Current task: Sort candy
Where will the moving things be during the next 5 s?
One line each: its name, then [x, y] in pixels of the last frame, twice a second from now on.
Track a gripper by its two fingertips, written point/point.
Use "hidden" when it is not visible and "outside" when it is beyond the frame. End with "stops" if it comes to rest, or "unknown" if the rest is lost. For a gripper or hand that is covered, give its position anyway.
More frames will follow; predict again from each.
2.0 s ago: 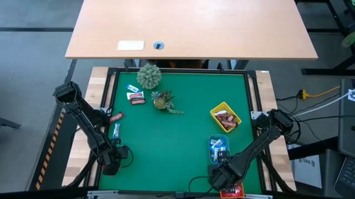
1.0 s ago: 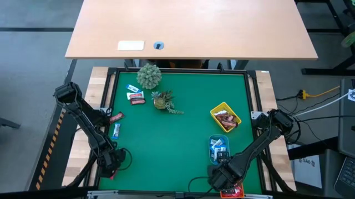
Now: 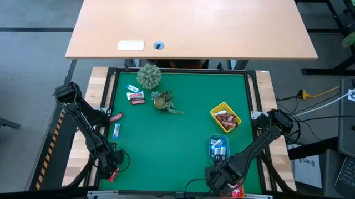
red Skittles packet: [111, 175] [120, 177] [119, 177] [120, 177] [120, 177] [120, 177] [120, 177] [120, 176] [121, 175] [123, 174] [126, 173]
robot's left gripper: [110, 166]/[110, 166] [121, 169]/[121, 169] [126, 166]/[126, 166] [117, 169]/[118, 174] [112, 171]/[115, 178] [116, 170]/[121, 175] [116, 175]/[119, 181] [123, 183]/[124, 190] [121, 174]/[123, 182] [122, 169]/[125, 177] [127, 170]/[128, 173]
robot's right gripper: [219, 187]/[217, 171] [211, 185]/[210, 169] [206, 179]/[205, 164] stops

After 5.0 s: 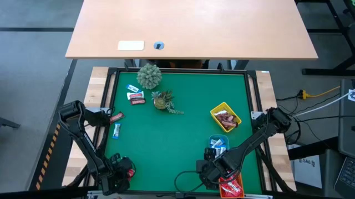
red Skittles packet: [126, 173] [137, 167] [153, 162] [172, 157] [178, 154] [178, 154] [179, 155] [186, 155] hidden [231, 189] [232, 190]
robot's left gripper: [127, 170]/[128, 173] [137, 166]/[137, 166] [153, 160]/[153, 160] [177, 156]/[177, 156] [181, 154]/[181, 154] [181, 154]/[181, 154] [181, 154]/[181, 154] [182, 147]/[182, 151] [182, 148]/[182, 152] [181, 146]/[181, 150] [181, 143]/[182, 147]
robot's right gripper: [204, 178]/[204, 163] [198, 173]/[198, 158] [195, 168]/[194, 153] [188, 164]/[184, 150] [185, 160]/[182, 148] [183, 155]/[182, 151] [181, 153]/[181, 153] [190, 157]/[190, 157] [217, 177]/[217, 177] [234, 177]/[234, 177] [237, 177]/[237, 173]

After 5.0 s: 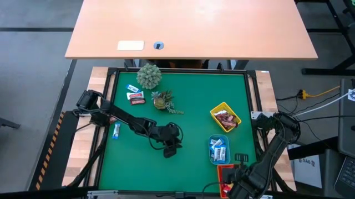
brown candy bar: [138, 101] [138, 101] [138, 101] hidden hidden hidden hidden hidden hidden hidden [172, 144]
robot's left gripper: [181, 143]/[182, 147] [176, 134]/[177, 137] [147, 122]/[148, 126] [143, 103]/[145, 111] [138, 97]/[140, 104] [139, 96]/[141, 103] [140, 100]/[141, 103] [144, 106]/[145, 109] [150, 125]/[151, 128] [167, 141]/[167, 143] [176, 144]/[174, 147]
robot's right gripper: [237, 177]/[237, 173] [236, 180]/[236, 170] [233, 179]/[234, 169] [232, 178]/[232, 169] [231, 179]/[232, 169] [231, 179]/[232, 169] [231, 178]/[232, 169] [222, 176]/[223, 167] [206, 167]/[205, 158] [188, 161]/[186, 153] [179, 153]/[175, 147]

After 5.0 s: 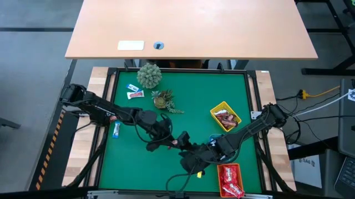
robot's left gripper: [176, 144]/[174, 147] [175, 147]/[173, 151] [175, 148]/[174, 151] [175, 148]/[174, 151] [177, 145]/[175, 150] [177, 142]/[174, 150] [178, 139]/[175, 147] [177, 139]/[174, 147] [177, 135]/[175, 143] [173, 128]/[172, 136] [146, 108]/[148, 116]
robot's right gripper: [179, 153]/[175, 147] [177, 148]/[173, 142] [178, 151]/[173, 145] [176, 150]/[174, 147] [176, 149]/[175, 147] [181, 147]/[179, 145] [210, 133]/[209, 131] [219, 119]/[219, 117] [229, 113]/[229, 110] stops

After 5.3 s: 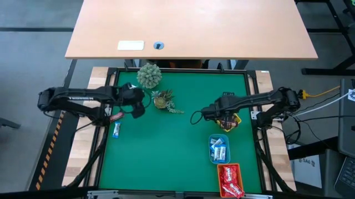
white and red candy bar: hidden hidden [135, 95] [136, 96] [140, 103] [146, 120] [154, 137] [162, 144] [164, 145] [165, 145] [170, 144]
robot's left gripper: [140, 96]/[143, 103] [135, 89]/[138, 95] [137, 90]/[140, 96] [137, 93]/[139, 97] [142, 98]/[144, 101] [149, 118]/[150, 120] [159, 135]/[159, 138] [167, 144]/[165, 147] [168, 143]/[166, 146] [169, 143]/[167, 146] [170, 140]/[167, 145]
robot's right gripper: [226, 114]/[227, 107] [211, 121]/[212, 114] [204, 139]/[204, 131] [202, 144]/[202, 136] [199, 145]/[198, 138] [193, 144]/[192, 136] [181, 144]/[179, 135] [173, 144]/[171, 136] [170, 149]/[167, 141] [168, 145]/[167, 143] [169, 144]/[169, 143]

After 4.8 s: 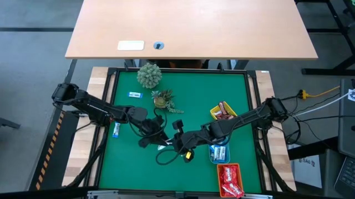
white and red candy bar: [166, 144] [180, 142] hidden hidden hidden hidden hidden hidden [216, 112] stops
robot's left gripper: [170, 141]/[168, 145] [170, 137]/[168, 144] [169, 137]/[168, 144] [170, 136]/[168, 143] [169, 136]/[167, 144] [171, 130]/[170, 138] [166, 120]/[166, 128] [143, 103]/[146, 111] [136, 90]/[138, 98] [134, 89]/[136, 96] [135, 93]/[137, 98]
robot's right gripper: [168, 144]/[168, 143] [177, 143]/[177, 142] [206, 126]/[206, 125] [215, 112]/[215, 111] [221, 113]/[221, 112] [222, 114]/[222, 110] [223, 115]/[223, 109] [222, 122]/[222, 115] [216, 130]/[216, 123] [212, 132]/[213, 126] [212, 133]/[213, 126]

